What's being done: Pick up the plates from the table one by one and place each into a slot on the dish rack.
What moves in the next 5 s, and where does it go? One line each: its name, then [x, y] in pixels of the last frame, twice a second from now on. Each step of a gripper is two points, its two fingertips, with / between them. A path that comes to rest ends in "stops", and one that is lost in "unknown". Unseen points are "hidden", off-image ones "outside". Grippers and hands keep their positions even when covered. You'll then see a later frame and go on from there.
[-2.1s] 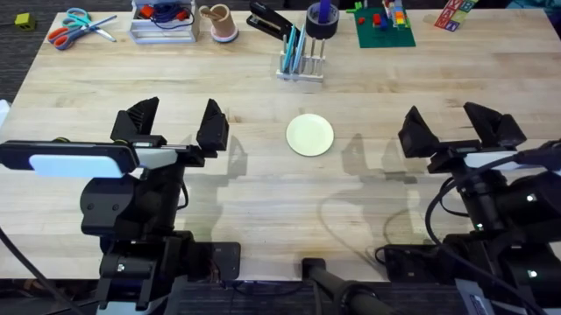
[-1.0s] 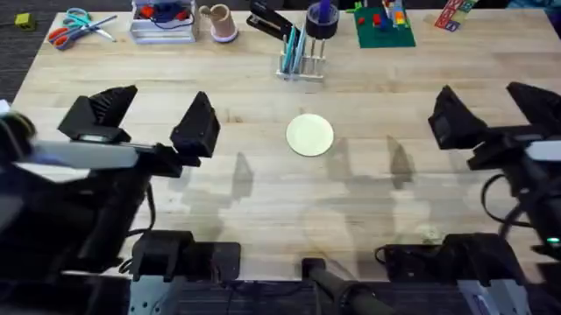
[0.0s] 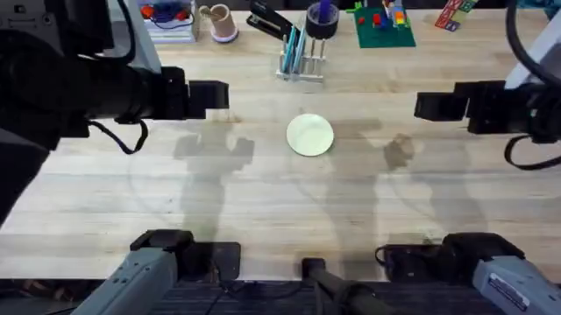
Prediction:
pale green plate: [309, 135] [309, 135] [309, 135] [309, 135] [310, 132] [311, 128] [311, 127] [311, 127] [311, 127] [310, 127] [325, 112]
robot's left gripper: [165, 97]/[214, 96] [208, 89]/[208, 89] [259, 86]/[259, 86] [287, 113]/[287, 113] [296, 129]/[296, 129] [298, 135]/[298, 135] stops
robot's right gripper: [424, 104]/[475, 104] [424, 104]/[475, 104] [424, 104]/[476, 103] [425, 103]/[476, 103] [425, 103]/[476, 103] [425, 103]/[476, 103] [413, 89]/[459, 90] [360, 95]/[385, 101] [319, 116]/[342, 119] [306, 126]/[323, 128] [315, 126]/[315, 126]

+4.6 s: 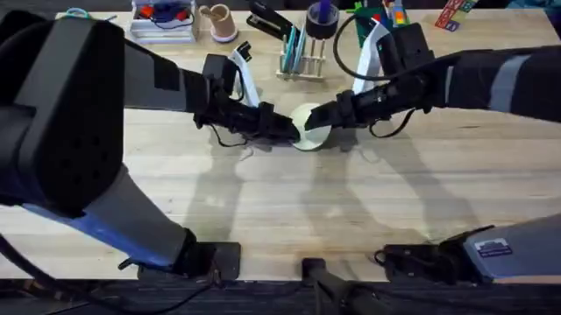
pale green plate: [310, 127] [329, 109] [347, 91] [371, 71] [392, 54] [393, 45] [389, 29] [381, 5] [341, 12] [330, 18] [326, 21]
robot's left gripper: [298, 135]/[298, 135] [297, 136]/[297, 136] [279, 120]/[279, 120] [246, 107]/[246, 107] [203, 91]/[248, 99] [203, 80]/[249, 88] stops
robot's right gripper: [308, 127]/[320, 127] [315, 126]/[315, 126] [338, 111]/[338, 111] [383, 70]/[383, 70] [407, 51]/[407, 51] [407, 50]/[407, 50] [400, 33]/[400, 33] outside outside [342, 10]/[342, 10] [338, 7]/[339, 7]

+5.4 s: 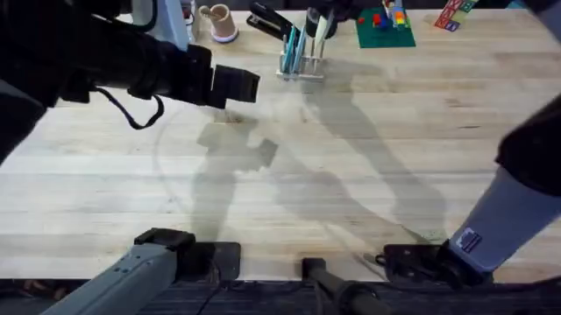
pale green plate: [323, 24] [313, 37] [309, 45] [309, 49] stops
robot's right gripper: [333, 14]/[333, 14] [321, 23]/[321, 23] [317, 31]/[317, 31] [315, 42]/[316, 42] [314, 42]/[315, 42] [310, 40]/[319, 41] [318, 28]/[331, 29] [329, 8]/[384, 8] [351, 37]/[415, 28] [393, 51]/[466, 44] [380, 102]/[438, 98]

